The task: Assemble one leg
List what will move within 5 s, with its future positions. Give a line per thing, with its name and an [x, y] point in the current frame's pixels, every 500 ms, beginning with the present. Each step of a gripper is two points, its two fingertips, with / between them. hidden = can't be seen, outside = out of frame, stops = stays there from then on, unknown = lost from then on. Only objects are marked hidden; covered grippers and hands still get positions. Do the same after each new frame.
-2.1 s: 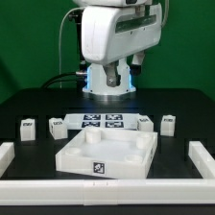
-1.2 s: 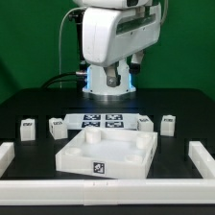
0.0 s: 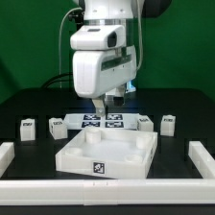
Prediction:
white square tabletop: [107, 152] [107, 152] [107, 152] [104, 153] [100, 155] [103, 155] [112, 156] [124, 158] [143, 161] [153, 162] [153, 162]
gripper: [103, 114]/[117, 105] [109, 131]/[120, 121] [110, 143]/[121, 131] [112, 140]/[119, 133] [115, 137]/[116, 136] [115, 137]/[116, 136] [124, 138]/[124, 137] [126, 139]/[126, 138] [140, 141]/[140, 140] [146, 143]/[146, 141] [147, 148]/[145, 137]

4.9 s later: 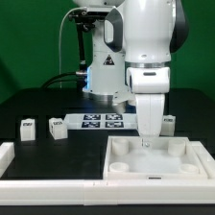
gripper: [147, 147]/[145, 138] [146, 148]/[144, 136] [140, 126]/[142, 117] [139, 118]/[144, 111] [132, 117]/[155, 112] [148, 114]/[179, 112] [162, 112]/[193, 111] [157, 111]/[186, 111] [152, 110]/[180, 112] [155, 114]/[182, 117] [161, 118]/[189, 120]

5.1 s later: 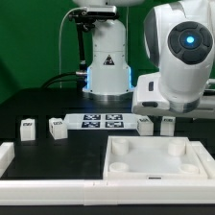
white table leg with tags: [168, 125] [168, 125] [168, 125] [169, 125] [169, 119] [171, 104] [173, 102] [171, 101] [175, 104] [178, 109] [180, 114]
gripper: [161, 119]/[189, 121] [158, 122]/[186, 123] [159, 122]/[180, 123] [163, 123]/[175, 123] [163, 118]/[175, 119] [165, 96]/[177, 96] [167, 99]/[180, 99] [163, 99]/[178, 97] [167, 101]/[181, 99] [172, 108]/[188, 106] [170, 110]/[186, 108]

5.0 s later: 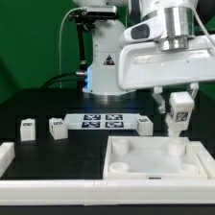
white table leg with tags: [180, 114] [179, 136] [179, 137] [186, 133] [190, 142] [192, 147] stops
gripper: [170, 110]/[186, 108] [167, 137]/[184, 134] [168, 135]/[185, 133] [174, 123]/[191, 121] [179, 138]/[196, 136] [181, 144]/[198, 142] [179, 148]/[196, 146] [169, 149]/[206, 145] [169, 148]/[206, 145] [174, 134]/[212, 129] [176, 135]/[213, 127]

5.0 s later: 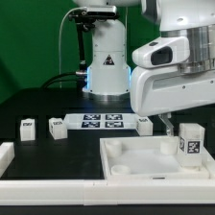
white square tabletop: [151, 162] [151, 162] [151, 162] [152, 162] [152, 161] [153, 160] [155, 159] stops
gripper: [176, 135]/[213, 127] [168, 140]/[206, 134] [175, 140]/[204, 135] [180, 139]/[197, 136] [184, 138]/[202, 139] [195, 137]/[207, 141] [196, 136]/[210, 142] [179, 138]/outside [179, 143]/outside [185, 142]/[212, 138] [186, 142]/[204, 140]

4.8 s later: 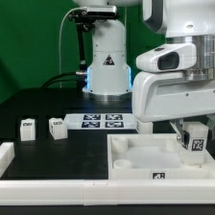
white table leg with tags: [194, 146] [192, 147] [191, 147] [192, 148] [192, 148] [192, 148] [191, 148] [190, 148] [189, 149] [191, 149] [191, 149]
gripper: [187, 142]/[204, 139] [184, 142]/[203, 142] [186, 140]/[200, 144] [180, 139]/[208, 145] [175, 141]/outside [171, 143]/[210, 138] [181, 142]/[199, 140] [181, 141]/[199, 141] [183, 139]/[196, 143] [187, 139]/[196, 143] [177, 138]/[208, 145]

